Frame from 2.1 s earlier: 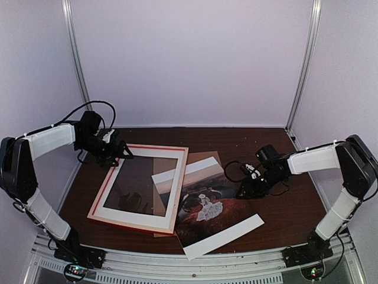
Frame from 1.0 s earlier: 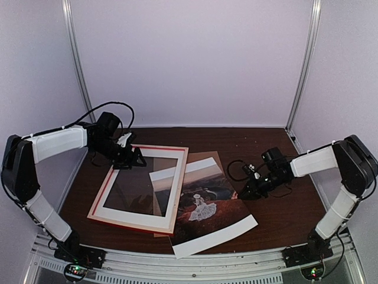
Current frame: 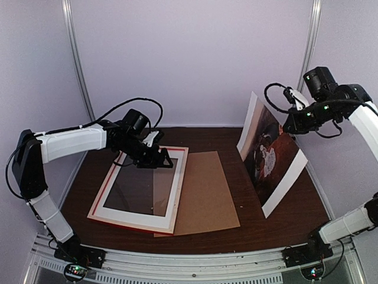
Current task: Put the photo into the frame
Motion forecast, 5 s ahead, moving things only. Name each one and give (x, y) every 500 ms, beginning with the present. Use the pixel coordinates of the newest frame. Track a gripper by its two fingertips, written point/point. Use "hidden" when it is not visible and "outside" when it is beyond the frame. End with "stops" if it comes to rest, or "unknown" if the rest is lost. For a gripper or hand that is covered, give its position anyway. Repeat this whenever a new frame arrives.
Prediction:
photo print with white back: (270, 155) (286, 181) (284, 172) (283, 171) (277, 176) (268, 184) (268, 184) (268, 184) (268, 181) (266, 178) (261, 175)
robot's left gripper: (157, 167)/(172, 166) (158, 169)/(174, 165) (160, 170)/(175, 165) (161, 171)/(177, 166) (163, 175)/(180, 171) (188, 177)/(205, 175) (225, 186)/(242, 186) (233, 191)/(249, 190) (234, 191)/(250, 189) (239, 191)/(253, 188) (245, 192)/(257, 188)
robot's right gripper: (283, 130)/(283, 130) (234, 154)/(234, 154) (262, 162)/(274, 162) (260, 175)/(272, 176) (256, 181)/(265, 183) (257, 179)/(270, 182) (291, 175)/(303, 181) (294, 184)/(306, 191) (290, 186)/(301, 193) (287, 182)/(296, 190) (281, 180)/(288, 189)

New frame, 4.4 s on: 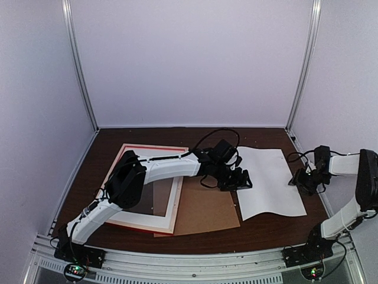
photo print with white back: (268, 179) (262, 176) (257, 172) (249, 172) (238, 173) (212, 181) (192, 188) (185, 189) stops
robot's left gripper: (237, 191)/(252, 188) (244, 192)/(257, 188) (243, 192)/(255, 188) (238, 187)/(250, 184) (227, 181)/(240, 179) (192, 190)/(209, 190) (169, 194)/(189, 195) (147, 184)/(165, 181) (140, 196)/(157, 192) (140, 207)/(153, 202) (141, 208)/(154, 203)
robot's right gripper: (288, 183)/(298, 191) (283, 181)/(291, 189) (273, 181)/(280, 191) (257, 187)/(264, 196) (240, 183)/(248, 191) (227, 187)/(236, 194) (225, 189)/(236, 193) (220, 185)/(232, 186) (209, 196)/(222, 196) (207, 201)/(220, 200) (207, 202)/(220, 200)

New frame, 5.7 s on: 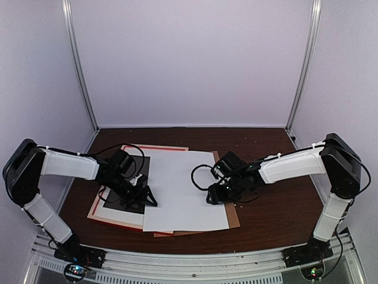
photo print with white back: (185, 189) (186, 187) (186, 186) (184, 186) (184, 185) (183, 184) (167, 182) (151, 181) (147, 181) (144, 180) (143, 181)
robot's left gripper: (146, 210)/(156, 205) (150, 209)/(159, 202) (150, 201)/(158, 193) (150, 195)/(158, 186) (154, 184)/(160, 176) (160, 177)/(161, 176) (143, 168)/(143, 168) (116, 167)/(116, 167) (117, 167)/(117, 167) (121, 165)/(121, 165) (120, 167)/(122, 167)
robot's right gripper: (207, 202)/(220, 200) (207, 202)/(220, 200) (207, 202)/(220, 200) (207, 202)/(219, 200) (206, 201)/(219, 200) (206, 201)/(219, 200) (210, 187)/(224, 185) (209, 194)/(223, 190) (209, 198)/(222, 193) stops

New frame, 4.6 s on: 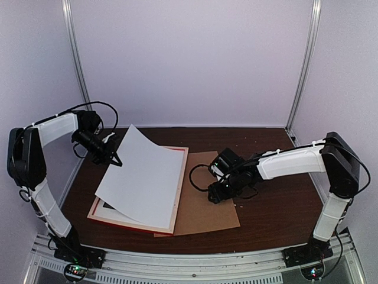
photo print with white back: (144, 180) (143, 182) (142, 182) (142, 183) (143, 184) (143, 184) (148, 184) (166, 186) (164, 181) (144, 173) (127, 174)
red wooden picture frame: (143, 184) (143, 184) (143, 184) (143, 184) (143, 184) (143, 184) (148, 184) (166, 186) (164, 181) (144, 173) (127, 174)
robot's left gripper: (121, 165)/(121, 165) (120, 168)/(122, 167) (118, 172)/(123, 170) (110, 175)/(117, 173) (100, 175)/(109, 175) (99, 180)/(107, 180) (106, 182)/(110, 182) (131, 185)/(134, 185) (131, 180)/(134, 180) (105, 173)/(107, 173) (88, 171)/(90, 171)
robot's right gripper: (209, 199)/(222, 195) (209, 200)/(222, 196) (209, 201)/(222, 197) (208, 201)/(222, 197) (208, 200)/(221, 196) (209, 198)/(222, 194) (213, 198)/(226, 194) (223, 193)/(237, 190) (230, 193)/(244, 190) (229, 194)/(243, 191) (220, 189)/(234, 186)

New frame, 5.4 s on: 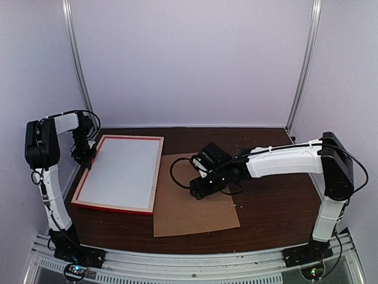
photo print with white back: (122, 172) (121, 170) (123, 170) (130, 172) (135, 177) (141, 178) (146, 180) (138, 173) (128, 174) (134, 178) (142, 179)
red wooden picture frame: (122, 172) (121, 170) (123, 170) (130, 172) (135, 177) (141, 178) (146, 180) (138, 173) (128, 174) (134, 178) (142, 179)
brown backing board: (191, 192) (191, 192) (192, 191) (201, 183) (212, 177) (218, 177) (224, 177) (226, 177) (226, 177) (230, 178) (238, 179)
robot's left gripper: (87, 169)/(89, 169) (86, 168)/(89, 169) (88, 171)/(90, 171) (94, 171)/(97, 171) (99, 175)/(101, 175) (111, 183)/(114, 183) (113, 182)/(115, 182) (99, 171)/(102, 171) (92, 176)/(94, 176) (96, 178)/(98, 178) (108, 177)/(110, 177)
robot's right gripper: (191, 194)/(206, 188) (155, 219)/(171, 206) (154, 222)/(168, 208) (176, 213)/(189, 204) (197, 207)/(208, 203) (223, 210)/(233, 208) (227, 192)/(244, 191) (238, 177)/(255, 177) (235, 182)/(251, 181) (235, 182)/(251, 182) (256, 164)/(272, 168)

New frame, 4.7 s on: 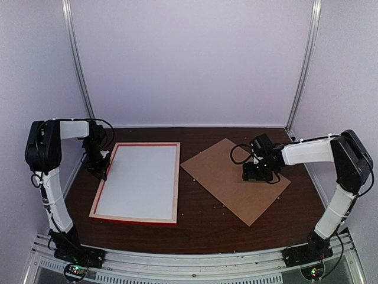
brown backing board: (236, 179) (239, 179) (240, 182) (238, 186) (237, 187) (237, 187) (238, 187) (238, 188) (236, 187) (236, 186) (236, 182)
robot's left gripper: (103, 180)/(105, 180) (108, 177)/(111, 177) (106, 176)/(114, 176) (124, 162)/(136, 162) (191, 187)/(204, 188) (198, 195)/(211, 193) (204, 194)/(217, 191) (202, 192)/(215, 189) (198, 189)/(210, 186) (200, 188)/(207, 185) (213, 172)/(214, 171)
robot's right gripper: (243, 176)/(259, 177) (262, 162)/(278, 165) (267, 168)/(282, 173) (267, 186)/(280, 192) (267, 178)/(283, 184) (263, 177)/(279, 180) (263, 179)/(277, 183) (264, 190)/(274, 195) (265, 182)/(273, 189) (265, 190)/(273, 196) (263, 196)/(271, 202)

